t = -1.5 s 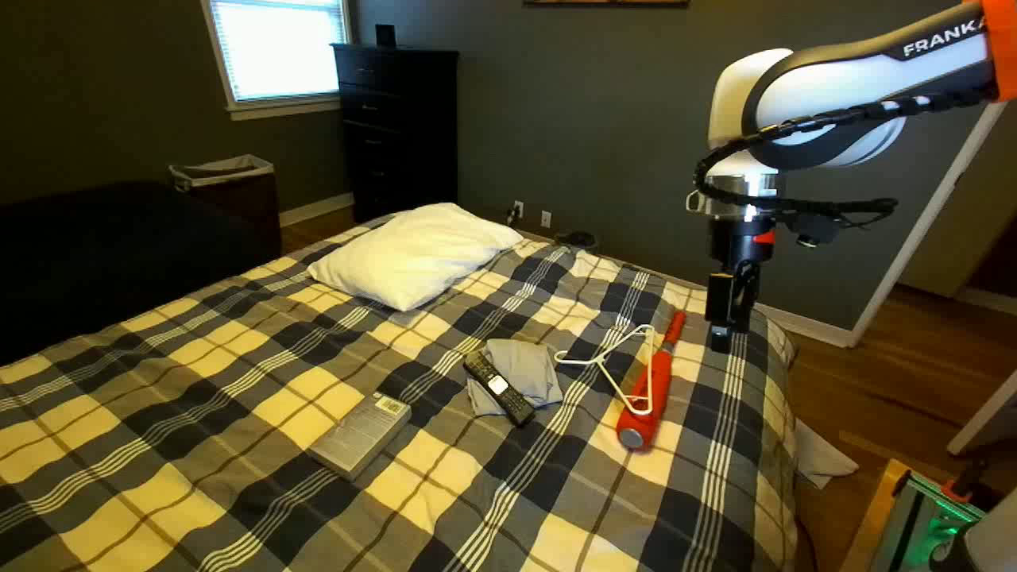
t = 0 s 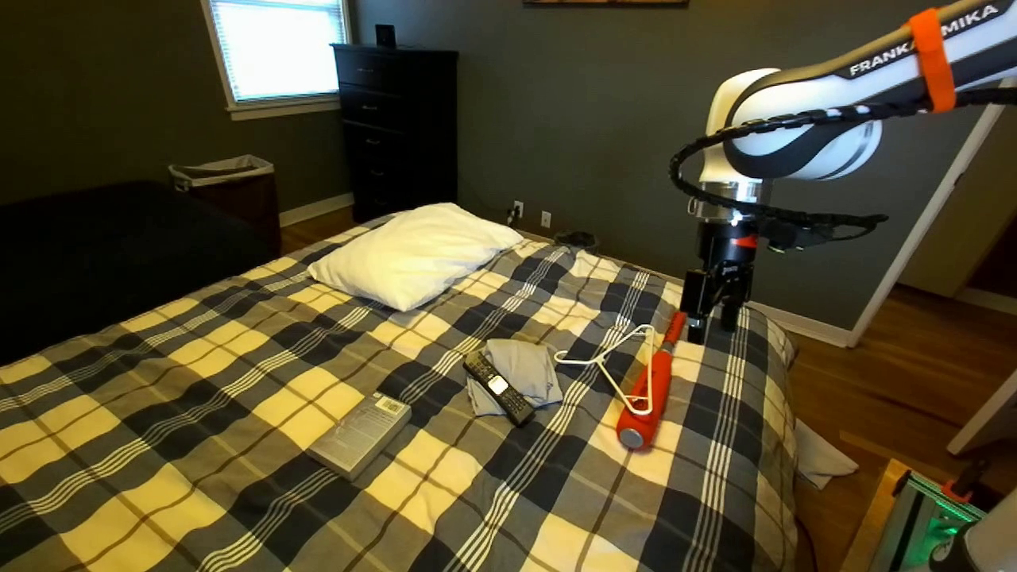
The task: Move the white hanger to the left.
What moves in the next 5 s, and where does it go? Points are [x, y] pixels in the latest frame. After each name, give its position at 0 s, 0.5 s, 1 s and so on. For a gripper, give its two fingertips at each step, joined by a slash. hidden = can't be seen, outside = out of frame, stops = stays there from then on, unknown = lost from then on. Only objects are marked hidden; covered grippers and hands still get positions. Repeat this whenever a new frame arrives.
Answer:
white plastic hanger: [617, 367] [617, 367] [617, 367] [617, 367] [617, 367] [616, 367] [616, 367] [615, 367] [609, 359] [609, 338] [597, 305]
gripper: [727, 331]/[698, 343] [709, 337]/[677, 347] [698, 331]/[667, 343] [666, 337]/[638, 349] [656, 339]/[630, 351] [631, 362]/[606, 374] [621, 382]/[595, 390] [615, 392]/[599, 396] [607, 393]/[604, 394] [609, 374]/[607, 375] [605, 349]/[602, 349]

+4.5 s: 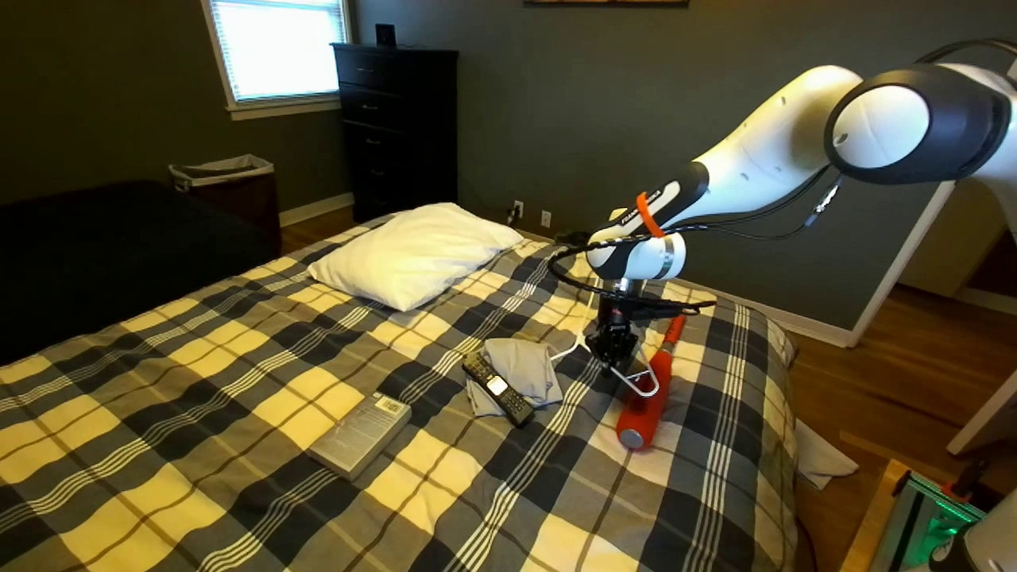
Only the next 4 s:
white plastic hanger: [610, 340] [597, 307] [609, 286] [575, 305] [509, 337] [426, 376] [392, 438] [433, 541] [445, 565]
gripper: [609, 377]/[607, 377] [604, 350]/[602, 351] [622, 334]/[620, 335] [590, 365]/[589, 367] [572, 364]/[572, 366] [479, 415]/[480, 417] [469, 472]/[471, 475] [512, 516]/[521, 522] [506, 455]/[525, 477]

